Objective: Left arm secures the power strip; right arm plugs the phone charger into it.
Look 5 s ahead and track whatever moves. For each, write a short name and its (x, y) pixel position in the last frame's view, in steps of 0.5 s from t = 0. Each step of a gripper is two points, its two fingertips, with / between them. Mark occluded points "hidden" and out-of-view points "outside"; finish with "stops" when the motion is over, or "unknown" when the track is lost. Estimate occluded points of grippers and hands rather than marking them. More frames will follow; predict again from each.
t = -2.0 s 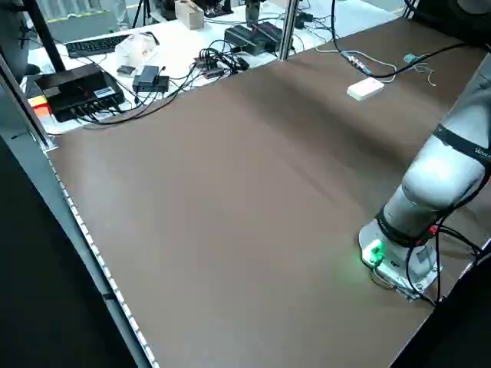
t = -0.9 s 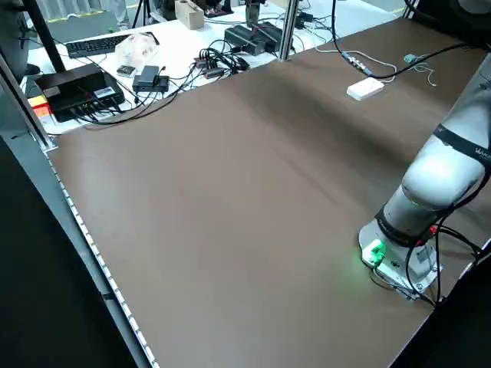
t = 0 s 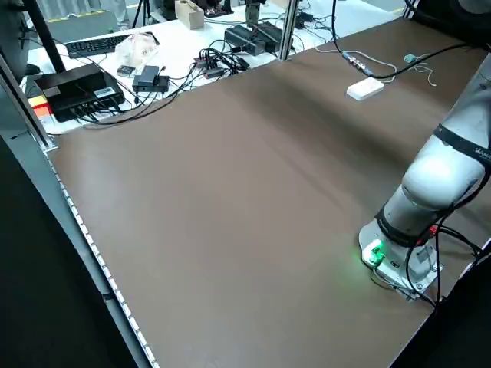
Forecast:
left gripper: outside outside outside (290, 32)/(286, 26) (301, 46)/(294, 36) (313, 59)/(302, 47) (320, 67)/(309, 54) (327, 74)/(316, 62) (335, 81)/(325, 68) (345, 85)/(334, 73) (354, 89)/(344, 77)

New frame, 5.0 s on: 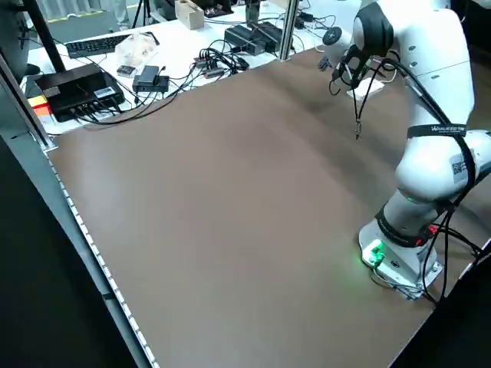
left gripper: (354, 89)/(344, 77) (358, 93)/(347, 81) (361, 97)/(349, 85) stops
right gripper: (414, 42)/(402, 33) (414, 50)/(402, 40) (414, 56)/(403, 47) (415, 60)/(404, 50) (415, 62)/(404, 53) (415, 63)/(404, 54) (414, 62)/(406, 55) (413, 61)/(406, 56) (412, 60)/(406, 54) (412, 57)/(405, 52) (409, 56)/(403, 51)

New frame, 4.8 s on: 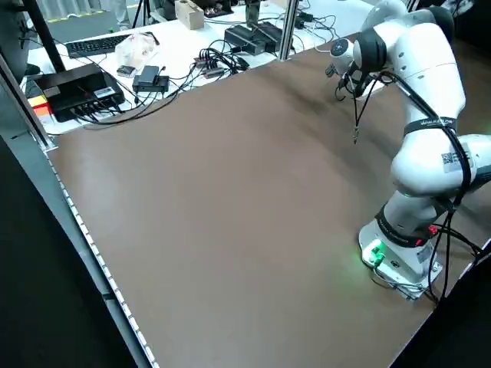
right gripper: (411, 56)/(405, 51) (405, 56)/(399, 51) (400, 59)/(394, 53) (394, 62)/(388, 56) (389, 64)/(383, 59) (385, 67)/(379, 62) (382, 70)/(376, 65) (380, 72)/(374, 67) (378, 74)/(372, 68) stops

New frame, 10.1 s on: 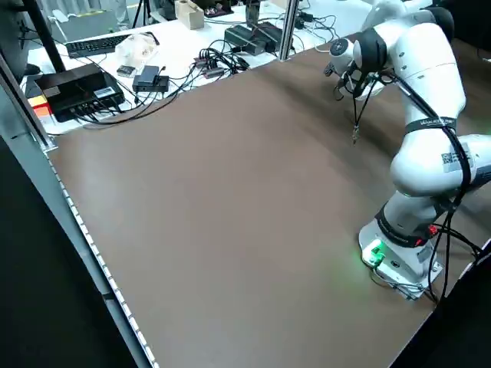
left gripper: (360, 98)/(350, 88) (360, 98)/(350, 88) (360, 98)/(350, 88) (360, 98)/(350, 88) (360, 98)/(350, 88) (360, 98)/(349, 87) (360, 99)/(348, 86) (361, 94)/(348, 82) (358, 85)/(345, 73) (349, 71)/(337, 59) (322, 61)/(311, 50)
right gripper: (376, 82)/(370, 77) (376, 82)/(370, 77) (377, 82)/(369, 76) (378, 82)/(369, 74) (379, 83)/(368, 73) (380, 78)/(369, 68) (382, 72)/(371, 62) (385, 60)/(374, 50) (389, 44)/(378, 34) (393, 27)/(382, 17) outside

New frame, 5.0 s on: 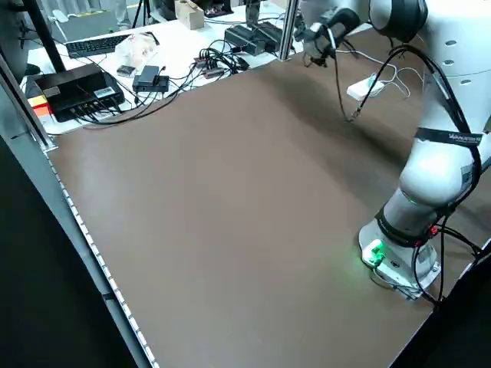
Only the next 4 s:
left gripper: (322, 61)/(311, 50) (302, 53)/(292, 41) (282, 45)/(273, 32) (269, 40)/(261, 26) outside outside outside outside outside

